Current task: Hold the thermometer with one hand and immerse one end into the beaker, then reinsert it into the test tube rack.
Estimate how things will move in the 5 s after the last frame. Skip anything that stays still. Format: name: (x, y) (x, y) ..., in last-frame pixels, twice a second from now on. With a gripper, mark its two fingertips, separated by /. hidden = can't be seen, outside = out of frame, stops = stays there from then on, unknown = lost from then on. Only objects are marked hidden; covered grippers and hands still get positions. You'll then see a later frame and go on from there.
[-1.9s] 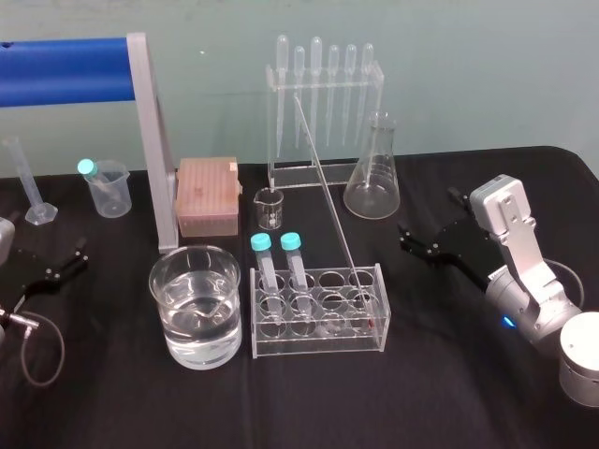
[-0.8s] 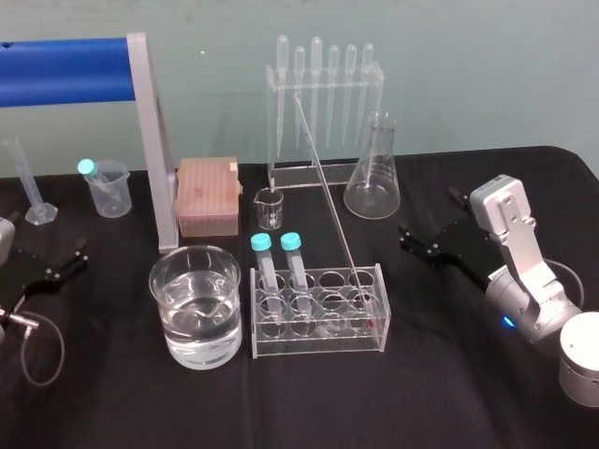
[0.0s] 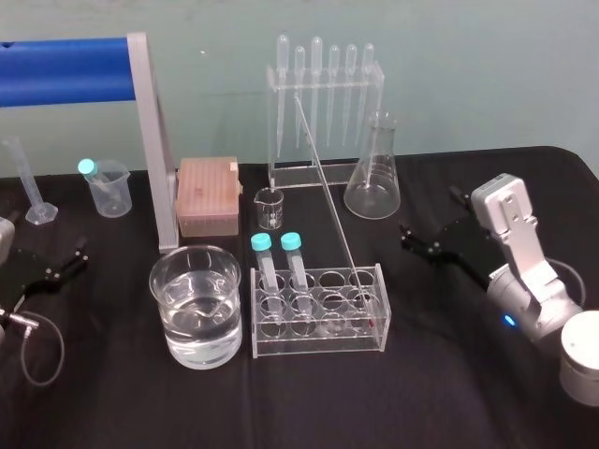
robot's right gripper: (400, 221)/(448, 192) (407, 161)/(458, 137) (369, 106)/(419, 84) (321, 115)/(370, 94) (292, 132)/(341, 112) (285, 145)/(333, 125) (284, 154)/(332, 135) (283, 158)/(330, 139) (283, 158)/(330, 140) (285, 157)/(327, 140) (295, 152)/(318, 143)

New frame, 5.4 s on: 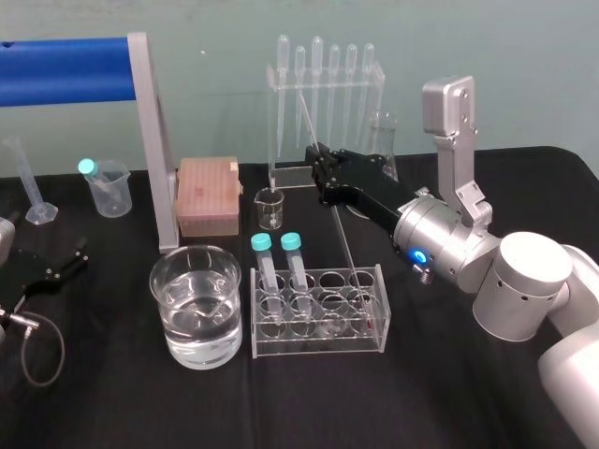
glass thermometer with red tip: (336, 210) (338, 198) (341, 186) (354, 122) (304, 95) (236, 104) (185, 130) (169, 156) (163, 185) (165, 203) (168, 208)
robot's right gripper: (307, 150)/(312, 148) (308, 150)/(312, 149) (317, 130)/(321, 129) (339, 61)/(343, 59) outside (211, 21)/(215, 18) (150, 58)/(153, 55) (136, 91)/(139, 88) (123, 132)/(126, 129) (128, 150)/(131, 147) (130, 154)/(133, 151)

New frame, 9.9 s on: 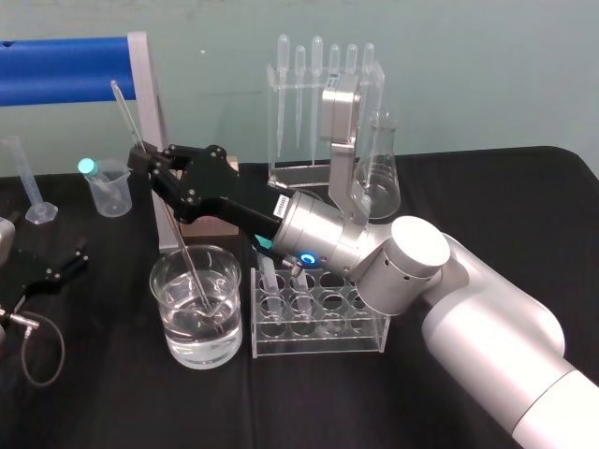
glass thermometer with red tip: (168, 207) (168, 207) (168, 207) (168, 207) (168, 207) (173, 163) (181, 108) (305, 61) (380, 95) (374, 128) (370, 143)
robot's right gripper: (130, 153)/(133, 150) (130, 153)/(133, 150) (130, 153)/(133, 150) (130, 153)/(133, 150) (130, 153)/(133, 150) (135, 133)/(137, 130) (153, 45)/(156, 41) outside (379, 20)/(382, 18) (367, 71)/(371, 69) (365, 83)/(368, 81)

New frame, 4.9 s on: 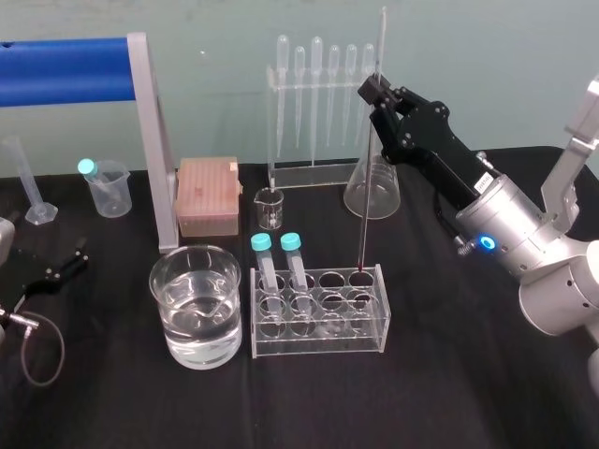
glass thermometer with red tip: (372, 139) (364, 157) (360, 175) (353, 195) (352, 205) (352, 205) (355, 203) (342, 207) stops
robot's right gripper: (366, 80)/(369, 78) (356, 98)/(359, 96) (350, 116)/(353, 114) (339, 136)/(342, 134) (336, 147)/(339, 145) (337, 147)/(339, 145) (326, 148)/(342, 137) (318, 154)/(350, 132) (317, 156)/(351, 132) (382, 135)/(436, 114) (401, 184)/(454, 170)

